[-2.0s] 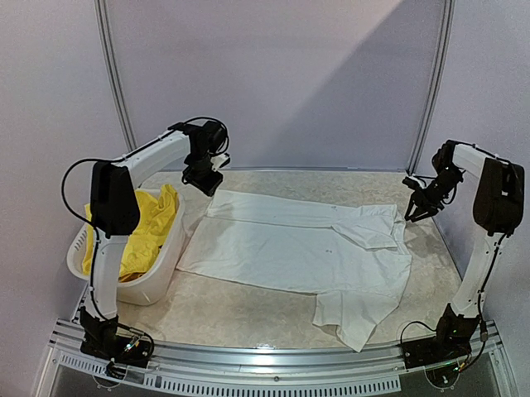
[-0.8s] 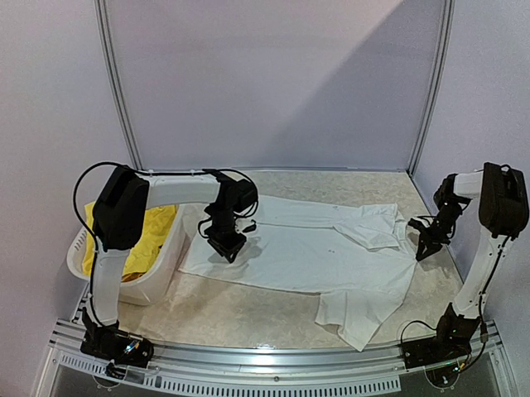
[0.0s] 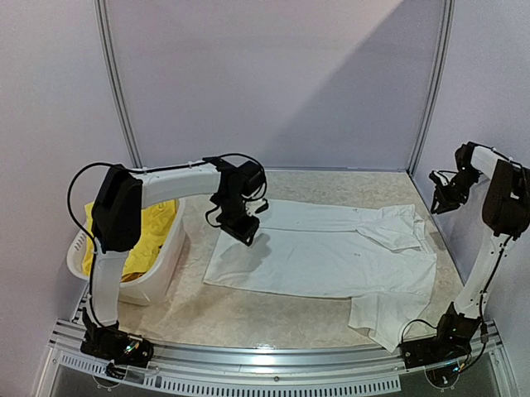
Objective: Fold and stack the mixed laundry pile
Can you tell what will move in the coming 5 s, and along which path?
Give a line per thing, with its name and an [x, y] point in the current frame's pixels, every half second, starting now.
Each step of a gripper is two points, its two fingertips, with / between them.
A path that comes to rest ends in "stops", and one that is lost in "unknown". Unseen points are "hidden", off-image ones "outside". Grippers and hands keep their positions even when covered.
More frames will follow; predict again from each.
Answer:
robot's left gripper: [239, 238]/[249, 244] [242, 193]/[252, 194] [242, 206]/[251, 205] [241, 199]/[250, 198] [255, 187]/[266, 188] [266, 201]/[277, 203] [266, 204]/[276, 206] [276, 209]/[287, 212] [272, 220]/[282, 223] stops
robot's right gripper: [432, 212]/[437, 212] [416, 216]/[418, 216] [418, 217]/[423, 217] [426, 201]/[433, 201] [385, 232]/[390, 228] [387, 235]/[393, 228] [386, 239]/[388, 237] [387, 210]/[391, 206] [392, 206]/[397, 202] [379, 232]/[382, 229] [377, 234]/[381, 230]

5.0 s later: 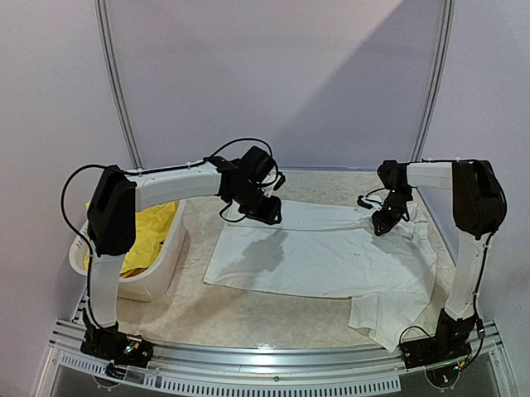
robot's left gripper: [271, 219]/[280, 222] [270, 221]/[280, 224] [270, 224]/[279, 227] [269, 225]/[278, 228] [268, 227]/[277, 230] [266, 231]/[275, 235] [271, 230]/[281, 232] [330, 223]/[342, 222] [345, 240]/[356, 237] [353, 242]/[361, 239] [358, 243]/[364, 241]
robot's right gripper: [377, 234]/[382, 230] [381, 226]/[381, 226] [380, 226]/[383, 223] [378, 232]/[382, 229] [381, 229]/[381, 229] [383, 233]/[383, 232] [361, 225]/[364, 224] [411, 232]/[418, 233] [416, 245]/[423, 247] [410, 249]/[416, 251] [408, 251]/[410, 251]

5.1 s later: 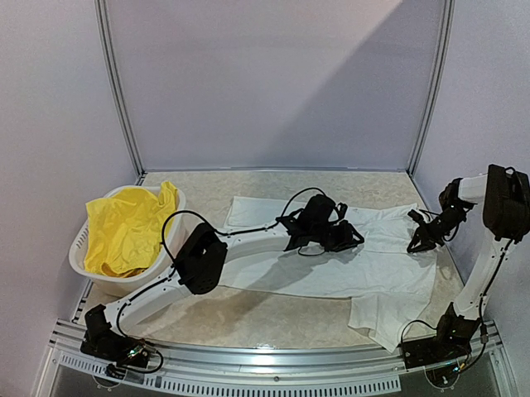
robot's left gripper: [358, 244]/[363, 241] [363, 243]/[363, 243] [362, 240]/[362, 240] [361, 232]/[361, 232] [357, 240]/[357, 240] [352, 237]/[353, 236] [342, 240]/[347, 235] [297, 204]/[303, 201] [271, 209]/[276, 205] [256, 207]/[261, 203] [257, 200]/[262, 196]
robot's right gripper: [408, 250]/[409, 251] [408, 251]/[408, 251] [408, 247]/[408, 247] [410, 243]/[410, 244] [408, 244]/[409, 245] [400, 259]/[401, 260] [417, 220]/[421, 219] [413, 214]/[418, 217] [414, 220]/[420, 223] [417, 218]/[420, 220] [418, 192]/[422, 194]

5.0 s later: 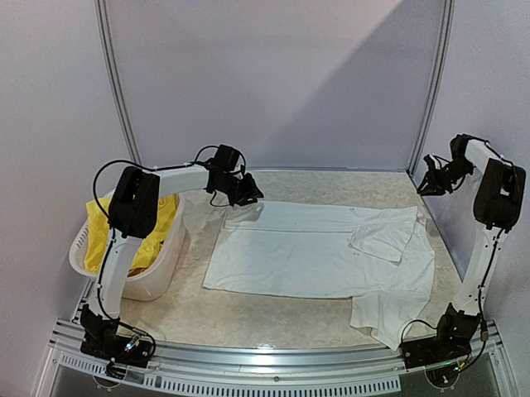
robot's left gripper: [257, 200]/[262, 196] [262, 202]/[267, 199] [259, 204]/[263, 201] [258, 179]/[266, 175] [308, 198]/[318, 196] [295, 231]/[305, 228] [295, 223]/[306, 220] [293, 227]/[303, 224] stops
robot's right gripper: [418, 192]/[422, 194] [410, 213]/[412, 214] [414, 209]/[418, 210] [412, 192]/[418, 193] [390, 245]/[393, 241] [367, 243]/[370, 239] [369, 248]/[372, 243] [369, 252]/[372, 248] [373, 248]/[374, 247] [379, 243]/[379, 243] [381, 252]/[383, 250]

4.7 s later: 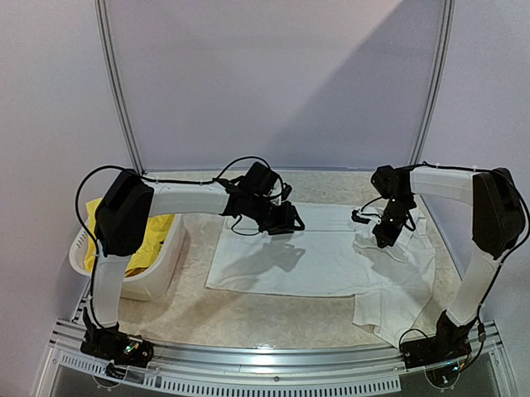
robot's left gripper: [293, 230]/[303, 227] [295, 229]/[305, 227] [304, 221]/[313, 218] [271, 208]/[280, 204] [266, 212]/[275, 208] [274, 206]/[283, 203] [282, 213]/[292, 211] [281, 217]/[291, 215] [281, 219]/[291, 217] [280, 224]/[290, 222] [279, 227]/[288, 225]
robot's right gripper: [381, 246]/[381, 246] [381, 255]/[384, 249] [416, 216]/[421, 214] [419, 221]/[426, 223] [416, 226]/[421, 228] [407, 261]/[410, 257] [404, 266]/[407, 262] [402, 268]/[406, 263] [405, 261]/[406, 261] [406, 259]/[406, 259] [404, 255]/[404, 255]

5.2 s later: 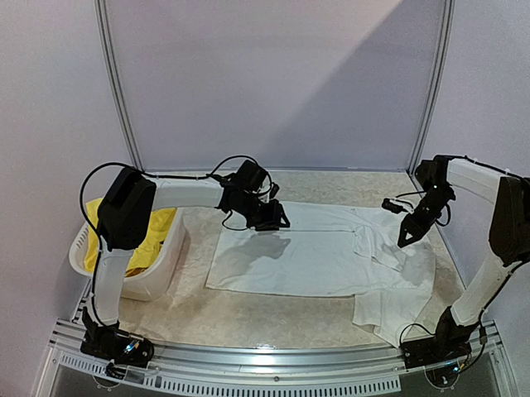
robot's left gripper: [278, 227]/[288, 225] [277, 228]/[287, 226] [275, 227]/[284, 225] [274, 228]/[283, 225] [273, 227]/[283, 225] [273, 229]/[282, 226] [270, 230]/[280, 228] [273, 203]/[282, 200] [266, 209]/[275, 205] [264, 208]/[272, 204] [261, 203]/[270, 199]
robot's right gripper: [400, 246]/[403, 243] [373, 246]/[375, 242] [358, 253]/[362, 249] [355, 253]/[359, 248] [357, 247]/[357, 247] [350, 236]/[351, 236] [356, 240]/[359, 237] [408, 206]/[411, 205] [420, 219]/[423, 219] [421, 217]/[425, 217] [419, 195]/[422, 196]

